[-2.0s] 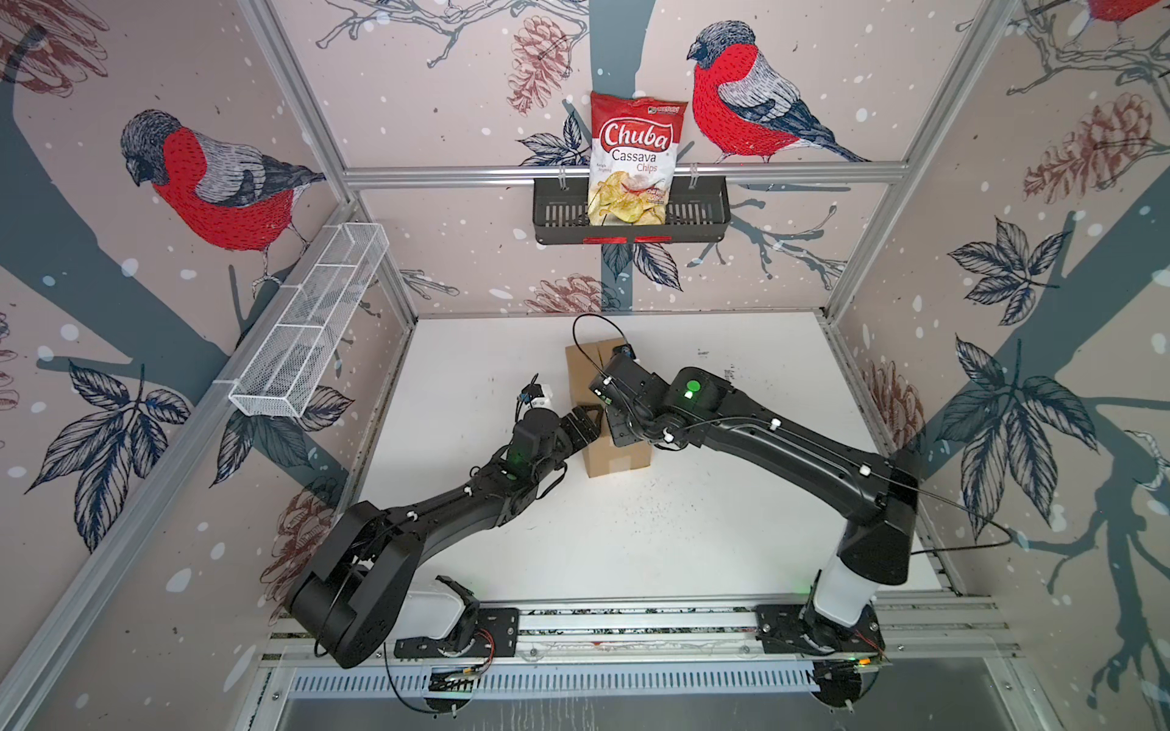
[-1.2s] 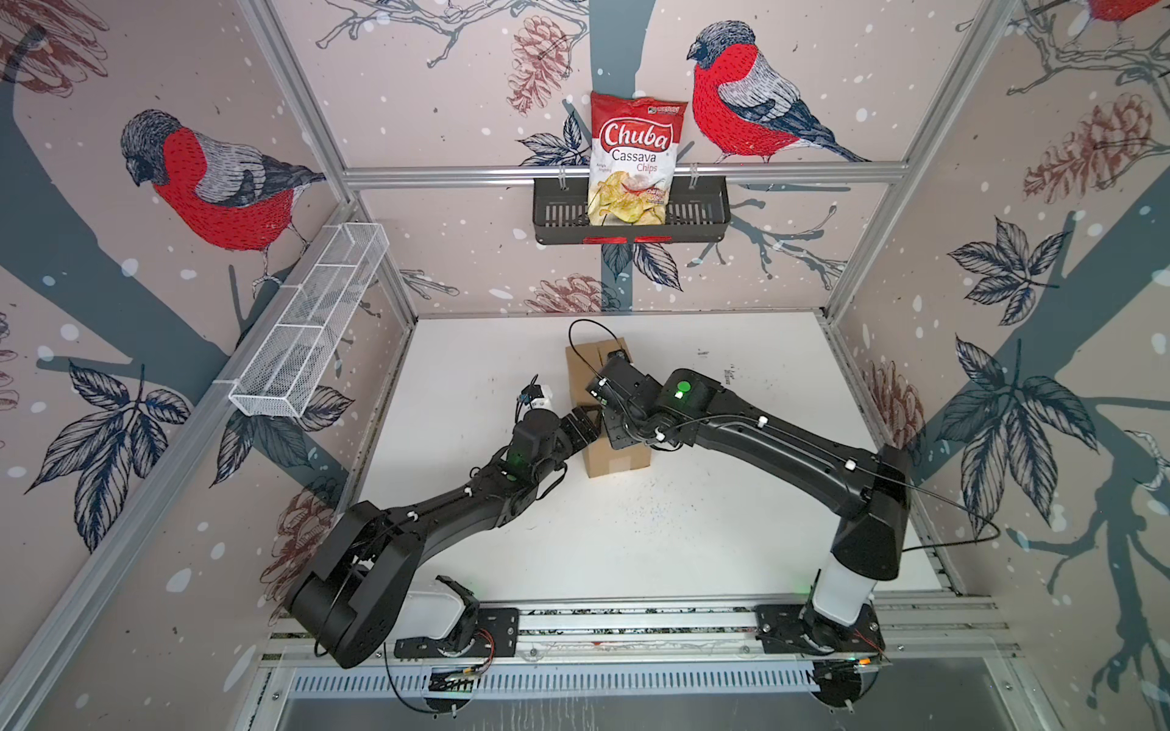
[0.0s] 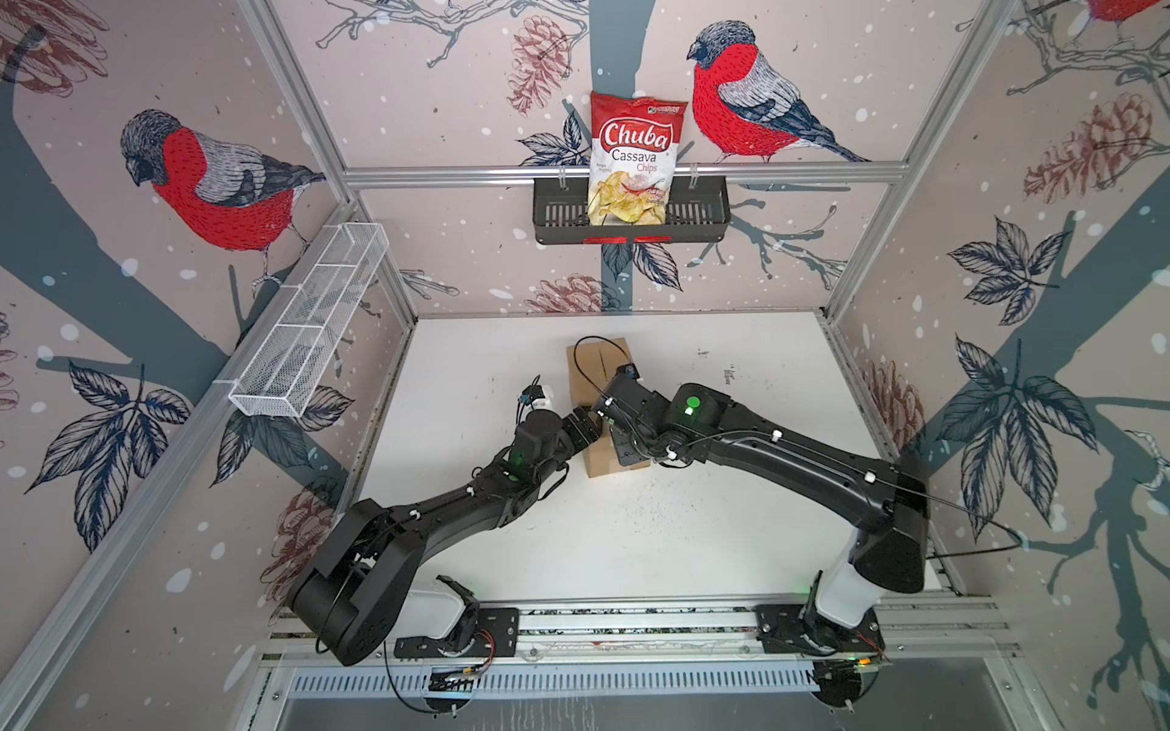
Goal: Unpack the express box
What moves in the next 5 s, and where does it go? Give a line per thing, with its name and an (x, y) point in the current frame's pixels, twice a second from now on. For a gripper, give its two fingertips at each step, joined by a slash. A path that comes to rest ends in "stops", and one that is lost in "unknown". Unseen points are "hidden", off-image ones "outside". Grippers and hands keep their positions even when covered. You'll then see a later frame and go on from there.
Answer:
robot's left gripper: (580, 425)/(602, 411) (581, 425)/(603, 410) (580, 425)/(602, 410) (580, 424)/(603, 409) (580, 425)/(603, 409) (581, 424)/(604, 408) (579, 425)/(603, 409) (576, 406)/(604, 392) (564, 402)/(592, 387) stops
robot's right gripper: (631, 437)/(636, 436) (630, 443)/(635, 441) (628, 448)/(634, 447) (631, 459)/(636, 457) (631, 472)/(637, 470) (636, 477)/(642, 475) (665, 421)/(671, 421) (679, 402)/(684, 402) (696, 393)/(700, 394) (689, 407)/(692, 408) (691, 410)/(693, 411)

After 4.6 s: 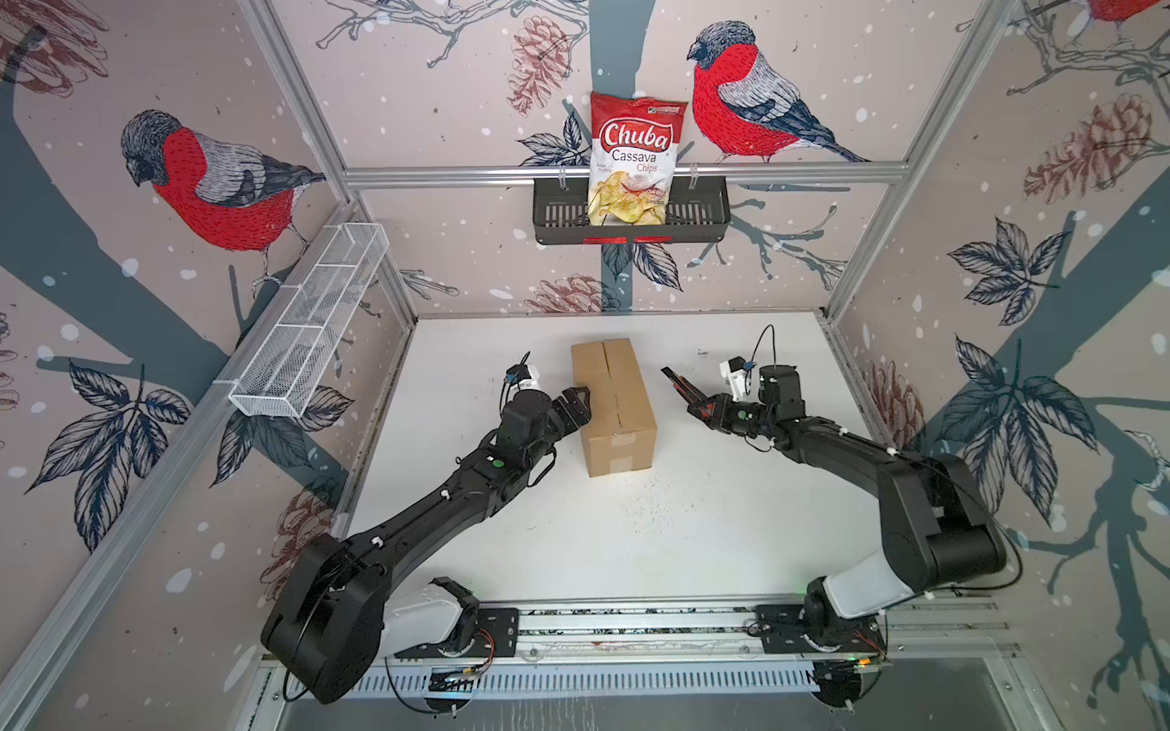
red and black utility knife: (687, 393) (688, 398) (690, 405) (692, 410) stops
robot's right gripper: (689, 409)/(692, 410) (690, 409)/(692, 411) (688, 416)/(690, 417) (690, 418)/(694, 421) (692, 422)/(699, 429) (703, 430)/(713, 439) (722, 406)/(742, 418) (664, 370)/(693, 374) (623, 376)/(652, 375) (616, 389)/(643, 388) (618, 393)/(641, 391)

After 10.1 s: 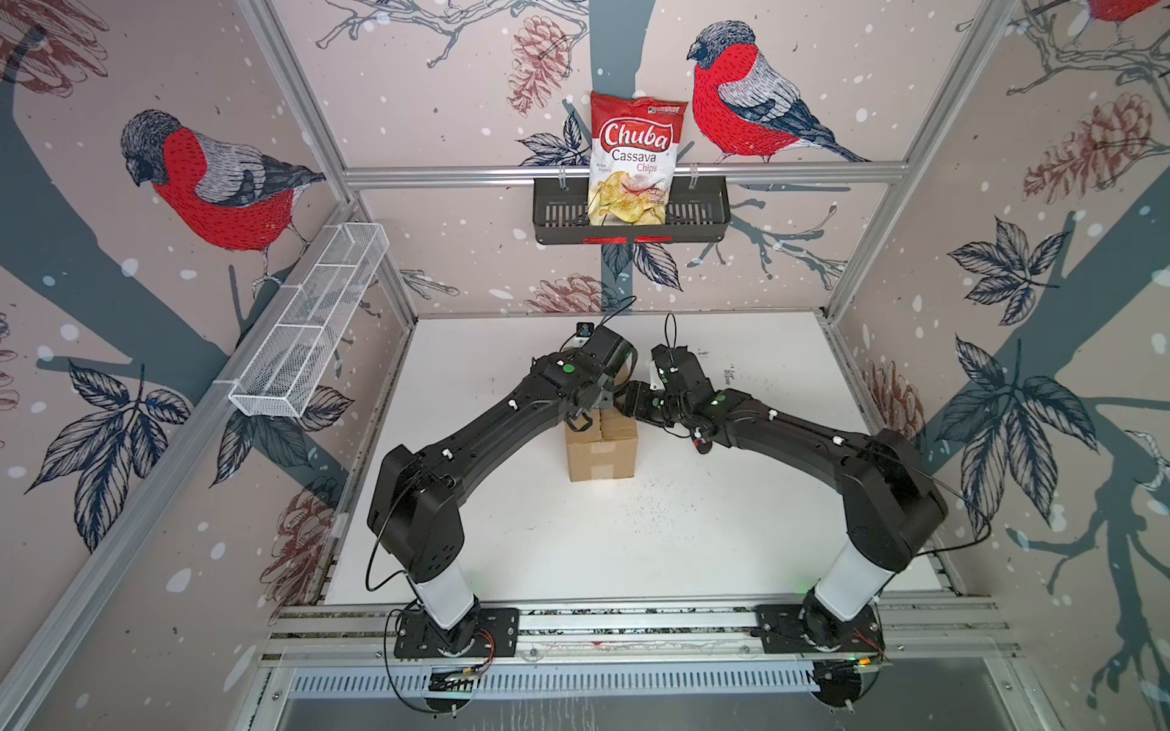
robot's left gripper: (574, 387)/(596, 387) (567, 376)/(611, 378) (571, 380)/(608, 382) (569, 381)/(600, 384) (571, 380)/(594, 382) (563, 375)/(582, 376) (537, 390)/(558, 387) (528, 404)/(553, 399) (547, 408)/(571, 402) (557, 408)/(578, 402) (565, 398)/(589, 391)

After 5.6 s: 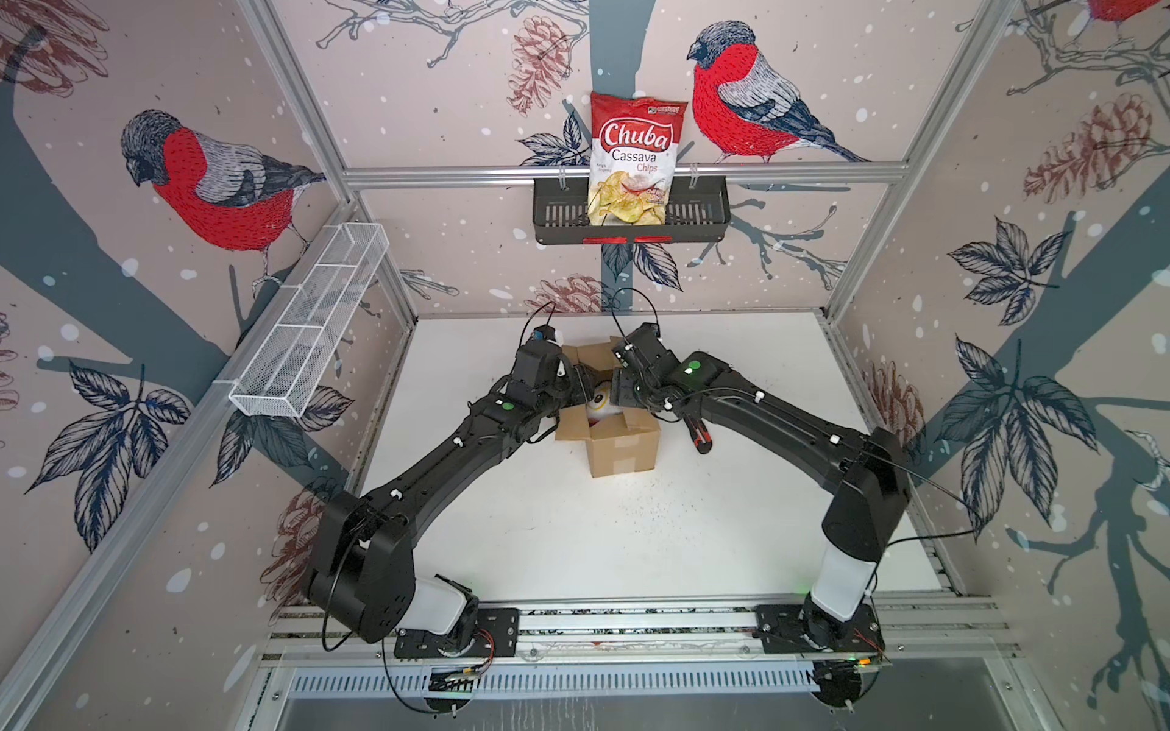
brown cardboard box: (616, 408) (617, 408) (623, 408) (631, 408) (639, 408) (648, 408) (651, 408) (646, 407) (636, 407) (629, 410) (623, 411)
plush toy with yellow eyes: (611, 406) (612, 406) (619, 406) (629, 405) (638, 404) (646, 404) (648, 404) (643, 404) (634, 404) (626, 406) (620, 407)
robot's left gripper: (574, 379)/(594, 374) (568, 392)/(586, 387) (575, 396)/(592, 391) (574, 397)/(591, 392) (575, 400)/(591, 393) (588, 402)/(602, 396) (605, 400)/(609, 397) (602, 399)/(603, 398) (585, 401)/(586, 401) (578, 405)/(579, 404) (577, 412)/(579, 411)
robot's right gripper: (614, 387)/(650, 389) (607, 384)/(644, 383) (623, 378)/(660, 376) (642, 376)/(673, 377) (660, 376)/(678, 378) (664, 377)/(678, 379) (661, 379)/(676, 381) (671, 374)/(689, 376) (685, 381)/(704, 382) (678, 386)/(696, 388) (658, 392)/(675, 394)

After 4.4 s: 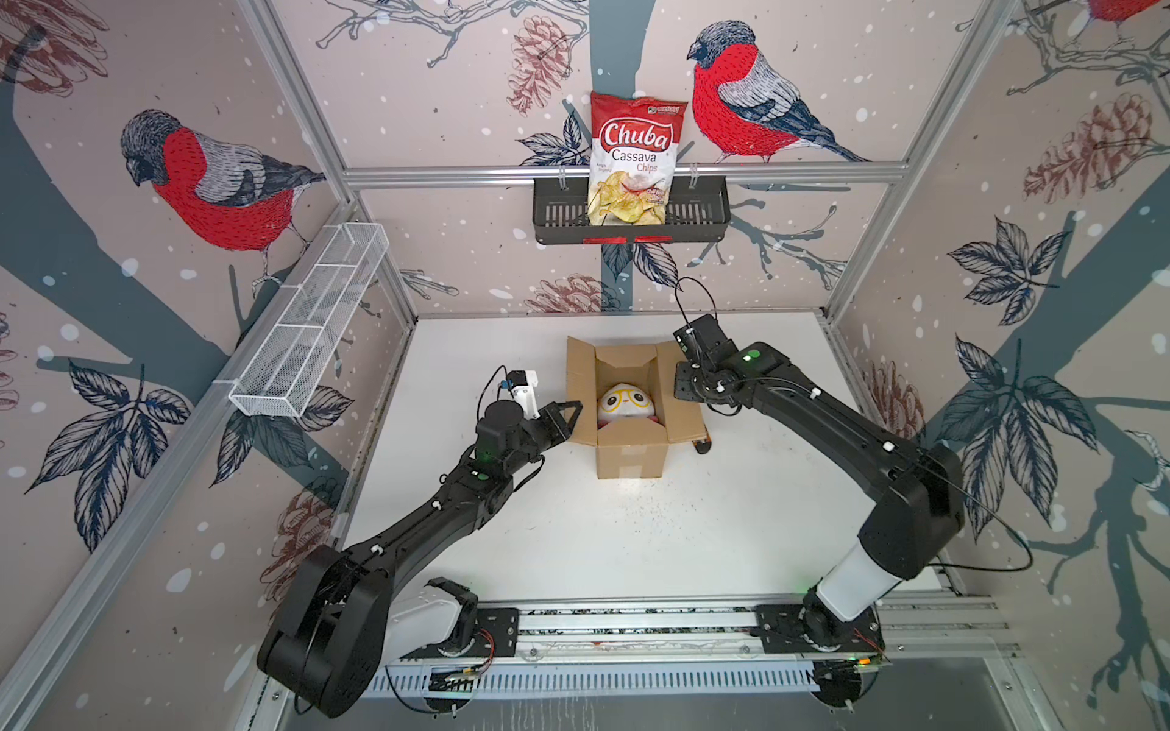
brown cardboard box: (631, 409) (624, 410) (619, 410) (618, 409) (618, 409) (618, 409) (618, 410) (617, 410) (614, 412) (604, 418) (594, 423)
plush toy with yellow eyes: (627, 406) (622, 407) (616, 408) (614, 408) (614, 408) (613, 408) (612, 408) (611, 408) (609, 409) (600, 414) (590, 419)
robot's left gripper: (579, 405)/(580, 404) (577, 411)/(578, 410) (583, 417)/(586, 415) (577, 424)/(590, 416) (552, 418)/(565, 411) (557, 391)/(563, 388) (572, 405)/(577, 403) (572, 418)/(577, 417) (576, 418)/(580, 417) (589, 417)/(593, 415) (563, 429)/(570, 426)
robot's right gripper: (682, 384)/(699, 386) (660, 389)/(678, 391) (653, 390)/(673, 391) (644, 372)/(667, 371) (635, 381)/(663, 377) (637, 387)/(665, 383) (632, 389)/(660, 385) (631, 391)/(658, 388) (635, 392)/(649, 390) (634, 394)/(642, 392) (619, 403)/(628, 400)

